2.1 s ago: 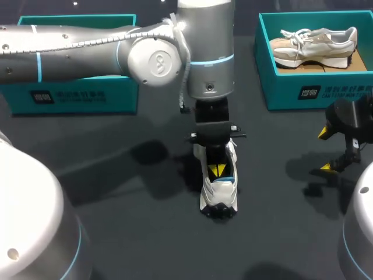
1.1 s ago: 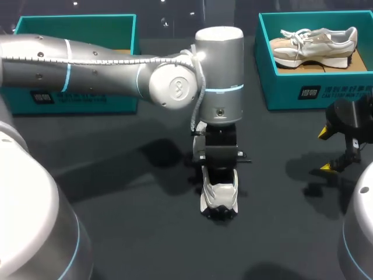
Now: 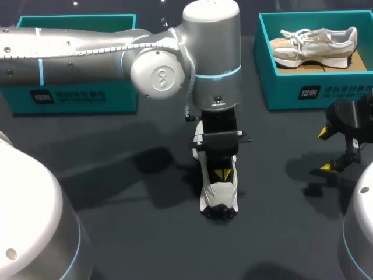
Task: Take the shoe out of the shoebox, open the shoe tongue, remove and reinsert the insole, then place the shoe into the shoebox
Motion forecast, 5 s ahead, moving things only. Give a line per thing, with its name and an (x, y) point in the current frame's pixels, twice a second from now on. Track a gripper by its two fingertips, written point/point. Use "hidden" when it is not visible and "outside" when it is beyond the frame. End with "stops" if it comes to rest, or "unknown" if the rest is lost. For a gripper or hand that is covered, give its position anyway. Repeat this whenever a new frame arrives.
white sneaker with black sole: (216, 167) (216, 167) (207, 173) (205, 174) stops
robot's left gripper: (223, 178)/(223, 178) (222, 188)/(222, 188) (222, 204)/(222, 204) (212, 202)/(212, 202) (209, 188)/(209, 188) (211, 185)/(211, 185) (217, 187)/(217, 187) (224, 200)/(223, 200) (213, 203)/(213, 203) (211, 194)/(211, 194) (215, 204)/(215, 204)

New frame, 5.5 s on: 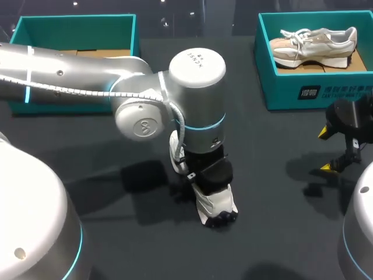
robot's left gripper: (203, 192)/(203, 192) (208, 187)/(208, 187) (221, 203)/(221, 203) (205, 187)/(205, 187) (218, 195)/(218, 196) (230, 202)/(230, 203) (222, 206)/(222, 206) (213, 191)/(213, 191) (222, 190)/(222, 190) (229, 206)/(229, 207) (223, 212)/(223, 212)

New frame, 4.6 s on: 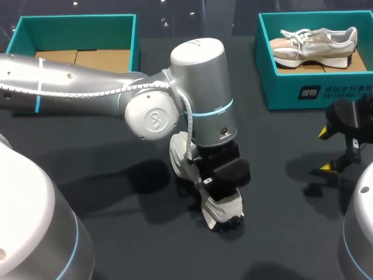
robot's left gripper: (228, 208)/(228, 208) (221, 210)/(221, 210) (212, 194)/(212, 194) (220, 192)/(220, 192) (231, 207)/(231, 207) (224, 212)/(224, 212) (212, 196)/(211, 196) (221, 197)/(221, 197) (228, 214)/(228, 214) (217, 206)/(217, 206) (209, 194)/(209, 194)

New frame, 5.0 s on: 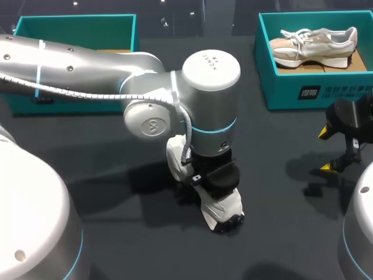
robot's left gripper: (209, 194)/(209, 194) (215, 190)/(214, 190) (222, 185)/(210, 191) (224, 178)/(198, 192) (222, 171)/(193, 186) (215, 160)/(191, 173) (209, 149)/(187, 162) (202, 147)/(189, 155) (206, 160)/(193, 167) (214, 163)/(202, 170) (214, 168)/(203, 174)

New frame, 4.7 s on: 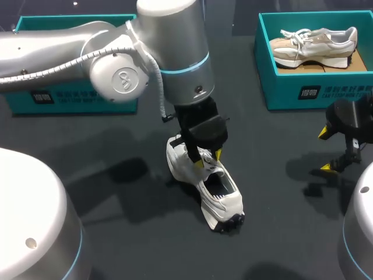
robot's left gripper: (213, 160)/(202, 166) (218, 168)/(207, 174) (220, 155)/(203, 169) (225, 155)/(202, 178) (222, 158)/(214, 188) (220, 175)/(231, 205) (220, 191)/(241, 219) (222, 197)/(239, 218) (226, 203)/(240, 220) (228, 208)/(240, 222) (227, 214)/(237, 226)

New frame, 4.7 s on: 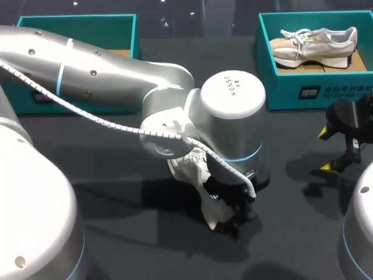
white sneaker with black sole: (205, 181) (204, 175) (202, 169) (196, 148) (191, 131) (174, 101) (135, 62) (107, 36) (100, 25) (80, 10) (67, 7)
black insole with blue edge: (207, 180) (205, 175) (204, 169) (197, 150) (194, 142) hidden hidden hidden hidden hidden hidden
robot's left gripper: (228, 212)/(238, 224) (228, 214)/(237, 226) (229, 213)/(232, 218) (216, 191)/(218, 196) (214, 187)/(216, 193) (194, 142)/(195, 147) (152, 96)/(152, 101) (115, 73)/(116, 77) (111, 67)/(112, 72) (84, 45)/(85, 50) (62, 35)/(62, 40)

